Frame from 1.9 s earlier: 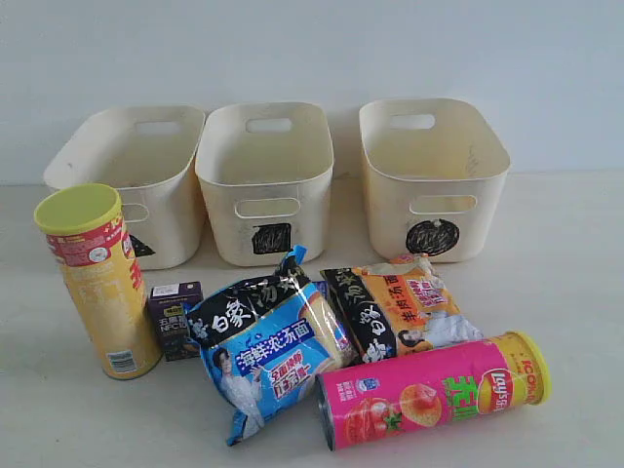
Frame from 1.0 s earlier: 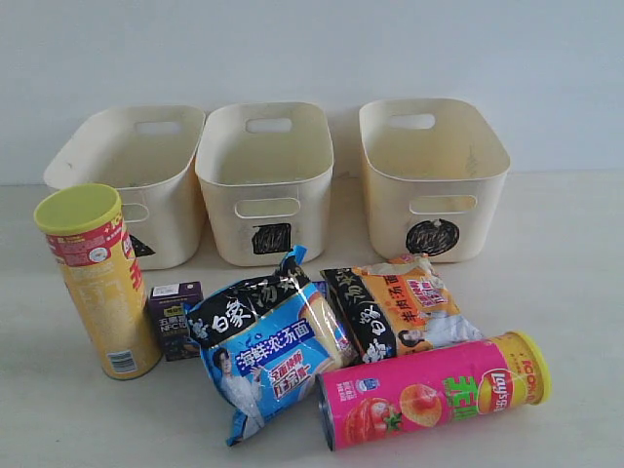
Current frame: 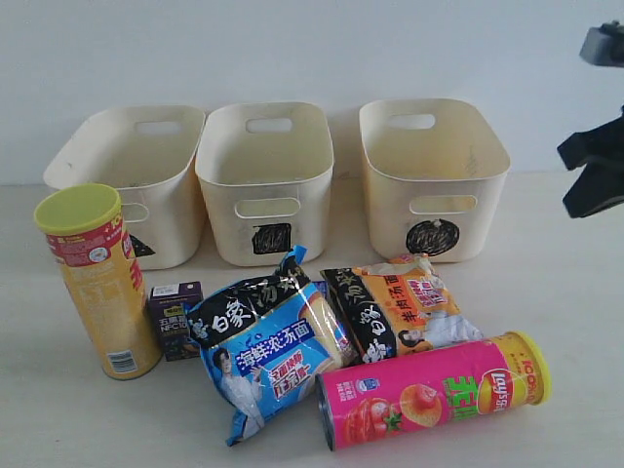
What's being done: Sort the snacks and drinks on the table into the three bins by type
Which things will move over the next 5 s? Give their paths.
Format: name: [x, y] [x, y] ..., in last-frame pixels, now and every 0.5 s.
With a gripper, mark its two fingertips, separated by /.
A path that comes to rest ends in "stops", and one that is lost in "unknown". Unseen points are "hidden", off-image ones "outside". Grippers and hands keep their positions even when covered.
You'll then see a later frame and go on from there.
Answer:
orange noodle packet: [398, 312] [398, 312] [398, 312] [398, 312] [398, 314] [404, 303] [411, 292] [417, 281] [428, 236] [415, 159] [443, 65]
cream bin with black circle: [433, 180] [433, 180] [433, 180] [433, 180] [410, 180] stops
robot's right gripper: [569, 210]/[569, 210] [499, 235]/[513, 237] [456, 255]/[505, 265] [423, 279]/[470, 280] [390, 298]/[434, 298] [394, 307]/[423, 304] [398, 302]/[421, 301] [417, 253]/[433, 251] [432, 216]/[448, 215] [419, 115]/[436, 119] [465, 17]/[488, 21]

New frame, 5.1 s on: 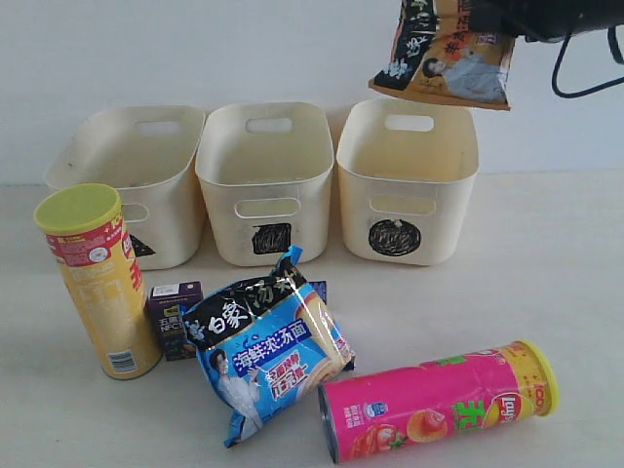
orange noodle packet: [449, 47] [423, 79] [421, 161] stops
blue and white milk carton: [285, 304] [285, 304] [285, 304] [285, 304] [285, 304] [285, 304] [285, 304] [285, 304] [285, 304] [285, 304] [256, 304]
robot's right gripper: [470, 17]/[493, 21] [445, 62]/[464, 68] [419, 65]/[473, 76] [419, 57]/[419, 57] [460, 81]/[460, 81] [471, 143]/[471, 143] [377, 243]/[378, 243] [319, 319]/[362, 287] [297, 325]/[333, 290] [285, 341]/[318, 310] [266, 358]/[294, 326]

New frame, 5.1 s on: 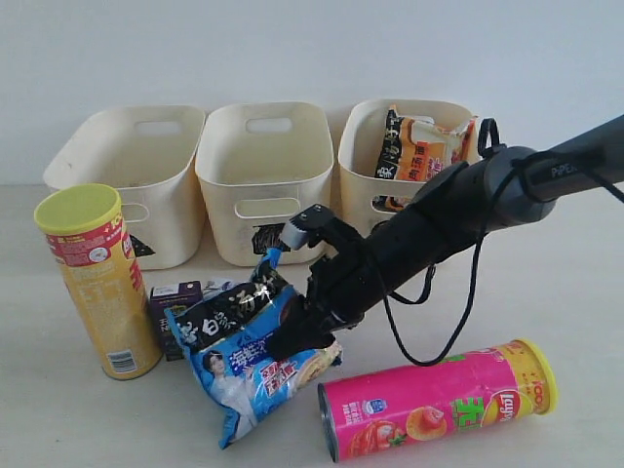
blue noodle packet: [253, 348] [245, 318] [251, 248] [334, 104] [398, 54] [404, 89] [396, 156] [392, 189] stops
robot's right gripper: [268, 354]/[287, 332] [269, 345]/[278, 333] [257, 270]/[267, 258] [350, 102]/[367, 96] [417, 44]/[437, 40] [409, 110]/[426, 105] [389, 112]/[441, 100] [389, 84]/[410, 77] [467, 99]/[467, 99] [434, 182]/[434, 182] [304, 251]/[305, 247]

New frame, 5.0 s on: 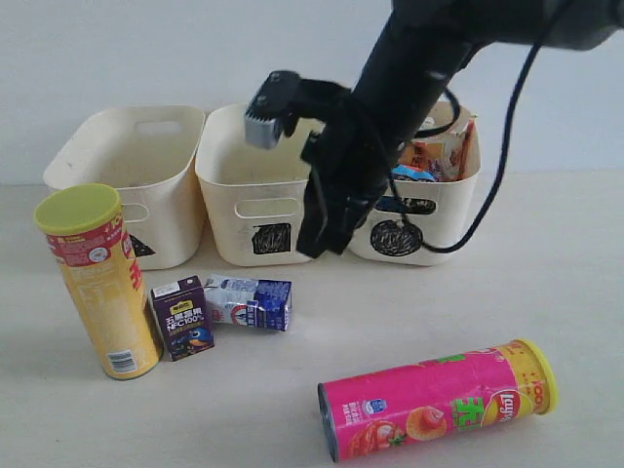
blue and white milk carton: [248, 302] [248, 302] [246, 298] [240, 294] [240, 293] [246, 288] [246, 263] [235, 197] [242, 124] [261, 111] [268, 105]
robot's right gripper: [304, 251]/[305, 247] [230, 330]/[247, 270] [245, 345]/[256, 285] [247, 338]/[256, 278] [249, 326]/[256, 290] [257, 326]/[264, 292] [273, 295]/[280, 261] [266, 236]/[276, 201] [254, 156]/[275, 126] [269, 149]/[295, 128] [270, 143]/[297, 126]

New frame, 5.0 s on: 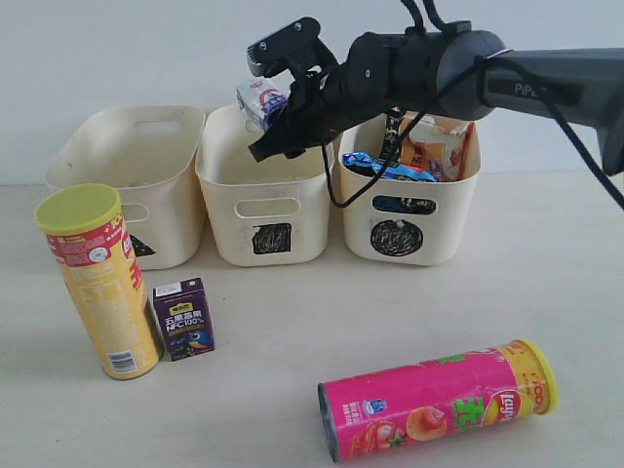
blue and white milk carton: [268, 105] [277, 212] stops
purple juice box: [183, 319] [183, 319] [183, 319] [183, 319] [183, 319] [183, 319] [180, 322] [174, 328] [168, 333] stops
yellow chip can: [99, 282] [99, 282] [99, 282] [99, 282] [99, 282] [99, 282] [97, 281] [94, 280] [90, 279] [89, 279] [86, 277]
robot's right gripper: [270, 143]/[297, 126] [267, 139]/[311, 114] [296, 135]/[297, 134] [273, 224]/[273, 224] [208, 266]/[208, 266] [197, 266]/[197, 266] [196, 293]/[195, 250] [201, 314]/[212, 257] [165, 326]/[196, 277] [160, 318]/[202, 273] [142, 325]/[189, 276]

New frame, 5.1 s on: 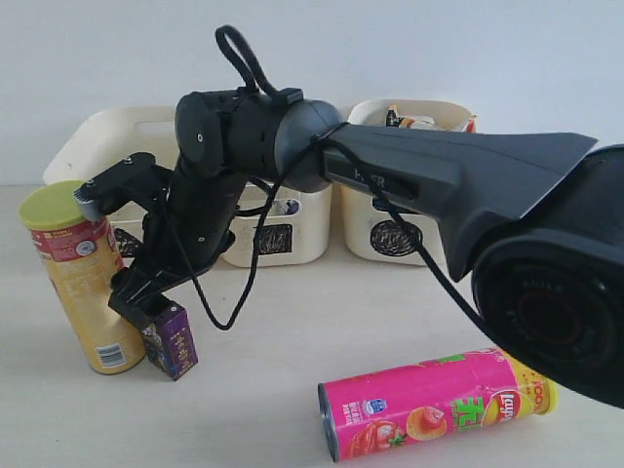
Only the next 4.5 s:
purple juice box: [166, 335] [166, 335] [166, 335] [167, 335] [191, 275] [231, 174] [243, 99] [286, 120] [272, 159] [259, 197]
robot's right gripper: [140, 328]/[188, 280] [136, 317]/[183, 271] [145, 321]/[199, 278] [143, 340]/[198, 301] [161, 334]/[182, 319] [211, 187]/[231, 172] [228, 106]/[249, 94] [272, 123]/[291, 114] [270, 125]/[293, 115] [260, 135]/[304, 117]

